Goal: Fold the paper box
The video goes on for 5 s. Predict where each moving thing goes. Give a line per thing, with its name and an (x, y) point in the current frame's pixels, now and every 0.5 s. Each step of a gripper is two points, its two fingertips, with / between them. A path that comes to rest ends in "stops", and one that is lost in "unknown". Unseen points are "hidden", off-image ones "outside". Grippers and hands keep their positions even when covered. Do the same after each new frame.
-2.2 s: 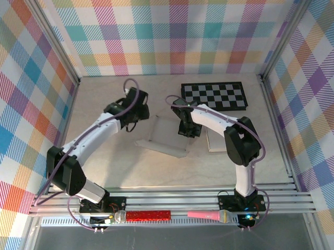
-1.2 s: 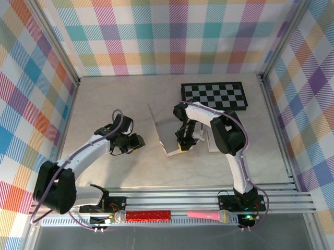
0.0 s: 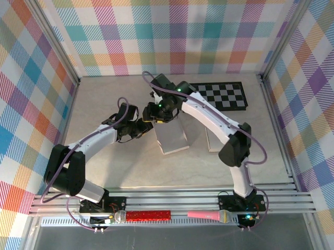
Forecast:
white paper box: (168, 133) (166, 133) (162, 134) (160, 129) (159, 128) (159, 126) (159, 126) (159, 126) (159, 125) (159, 123) (156, 118)
robot's left gripper: (147, 131)/(151, 128) (142, 131)/(147, 128) (120, 130)/(127, 127) (118, 150)/(125, 148) (122, 139)/(133, 137) (124, 127)/(134, 126) (129, 122)/(138, 121) (133, 119)/(137, 119) (135, 118)/(137, 118) (136, 118)/(136, 118) (133, 112)/(133, 112)
robot's right gripper: (147, 120)/(156, 121) (151, 122)/(151, 122) (159, 111)/(159, 111) (159, 104)/(160, 108) (165, 88)/(173, 92) (186, 107)/(192, 105) (177, 111)/(182, 106) (175, 110)/(180, 106) (175, 110)/(177, 108) (176, 110)/(177, 109) (173, 105)/(173, 105)

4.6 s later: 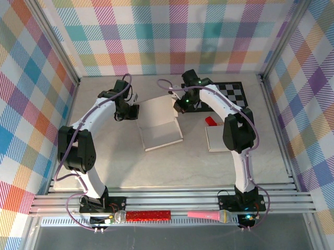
white paper box: (159, 123) (156, 117) (155, 114) (156, 116) (158, 124) (162, 130) (165, 136) (168, 137) stops
robot's left gripper: (136, 117)/(136, 117) (133, 111)/(133, 111) (134, 105)/(134, 104) (136, 108)/(136, 108) (139, 117)/(139, 117) (140, 124)/(140, 124) (145, 128)/(145, 128) (148, 128)/(148, 128) stops
robot's right gripper: (175, 109)/(175, 109) (171, 103)/(172, 103) (169, 101)/(169, 101) (170, 103)/(170, 103) (174, 116)/(174, 116) (174, 121)/(174, 121) (171, 125)/(184, 127) (177, 120)/(190, 128) (193, 110)/(201, 119) (185, 122)/(190, 127) (185, 122)/(188, 126)

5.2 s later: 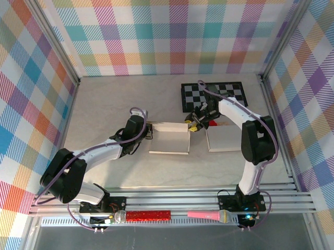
white paper box: (169, 138) (169, 137) (166, 140) (163, 141) (162, 141) (163, 141) (163, 142) (164, 142) (164, 144) stops
robot's left gripper: (150, 126)/(151, 126) (152, 129)/(152, 129) (149, 137)/(153, 137) (143, 145)/(151, 144) (134, 153)/(143, 150) (130, 124)/(141, 120) (143, 134)/(150, 133) (145, 139)/(148, 138) (145, 144)/(148, 143) (141, 148)/(147, 146) (141, 148)/(147, 146)
robot's right gripper: (185, 125)/(188, 129) (186, 131)/(188, 133) (183, 137)/(186, 139) (181, 141)/(184, 143) (182, 141)/(184, 142) (182, 140)/(185, 141) (182, 140)/(185, 142) (182, 137)/(185, 139) (183, 142)/(188, 145) (182, 146)/(188, 149) (183, 148)/(188, 151)

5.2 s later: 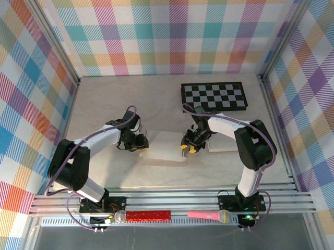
white paper box: (164, 146) (165, 145) (165, 145) (169, 146) (171, 146) (170, 145) (166, 142) (163, 140) (159, 135) (157, 133) (157, 133)
robot's left gripper: (142, 149)/(147, 148) (144, 148)/(147, 147) (145, 148)/(148, 148) (148, 150)/(149, 150) (152, 153)/(152, 153) (150, 151)/(150, 151) (148, 150)/(148, 150) (146, 150)/(146, 150) (144, 148)/(144, 148) (141, 146)/(142, 144) (139, 147)/(140, 146)
robot's right gripper: (183, 148)/(188, 151) (182, 148)/(186, 150) (182, 148)/(184, 149) (183, 147)/(187, 149) (182, 141)/(192, 146) (183, 142)/(193, 147) (178, 139)/(187, 144) (181, 136)/(191, 141) (176, 134)/(185, 141) (175, 131)/(182, 137) (175, 123)/(182, 130)

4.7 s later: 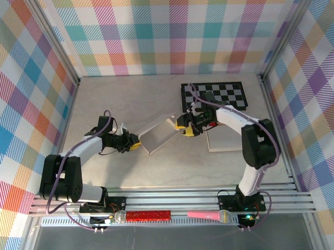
white paper box: (157, 133) (157, 133) (157, 133) (156, 134) (156, 137) (154, 142) (150, 145) (150, 145) (154, 143) (160, 140) (161, 140)
robot's left gripper: (139, 144)/(140, 143) (137, 149)/(139, 147) (128, 137)/(132, 131) (134, 134)/(138, 128) (139, 133)/(141, 130) (136, 142)/(140, 137) (131, 146)/(137, 140) (132, 147)/(138, 142) (135, 146)/(141, 142) (142, 136)/(149, 132) (138, 147)/(145, 143)
robot's right gripper: (176, 128)/(182, 133) (172, 113)/(179, 120) (171, 104)/(179, 109) (167, 112)/(173, 116) (169, 124)/(172, 126) (170, 129)/(174, 131) (170, 133)/(175, 134) (164, 127)/(173, 128) (164, 135)/(172, 134) (173, 138)/(181, 137) (174, 138)/(181, 138)

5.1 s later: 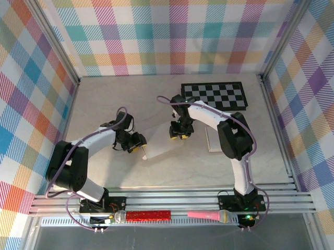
white paper box: (161, 140) (162, 140) (163, 140) (165, 137) (166, 135) (166, 133) (166, 134) (168, 138) (170, 141) (171, 143) (170, 145)
robot's left gripper: (138, 148)/(145, 145) (144, 146)/(145, 145) (146, 145)/(146, 145) (147, 143)/(147, 143) (148, 143)/(148, 143) (146, 142)/(149, 139) (146, 124)/(150, 125) (160, 138)/(165, 148) (161, 142)/(165, 152) (160, 146)/(163, 154) (163, 147)/(164, 150)
robot's right gripper: (173, 138)/(181, 138) (176, 135)/(186, 136) (175, 134)/(186, 136) (175, 133)/(185, 136) (177, 130)/(185, 134) (175, 125)/(178, 129) (178, 128)/(180, 132) (181, 132)/(183, 137) (182, 137)/(184, 142) (182, 139)/(184, 144) (181, 135)/(185, 146)

